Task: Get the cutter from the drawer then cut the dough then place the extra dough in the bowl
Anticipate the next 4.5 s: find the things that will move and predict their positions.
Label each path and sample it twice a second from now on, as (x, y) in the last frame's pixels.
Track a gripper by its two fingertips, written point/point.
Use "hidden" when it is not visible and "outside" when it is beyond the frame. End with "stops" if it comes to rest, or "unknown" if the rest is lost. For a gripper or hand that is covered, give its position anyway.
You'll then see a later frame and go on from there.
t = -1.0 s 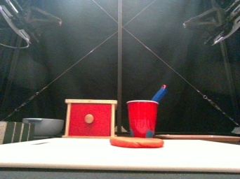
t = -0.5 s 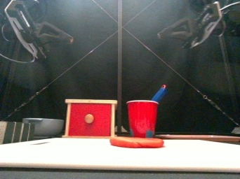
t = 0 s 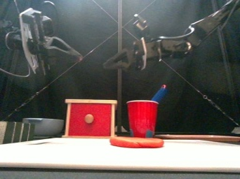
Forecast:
left gripper: (81, 58)/(79, 61) (92, 94)/(87, 98) (94, 102)/(86, 109) (96, 109)/(85, 119) (97, 115)/(84, 127) (96, 117)/(87, 124) stops
right gripper: (104, 65)/(105, 67) (87, 98)/(88, 99) (87, 98)/(88, 99) (86, 98)/(87, 99) (86, 98)/(87, 99) (85, 98)/(86, 99) (85, 98)/(86, 99) stops

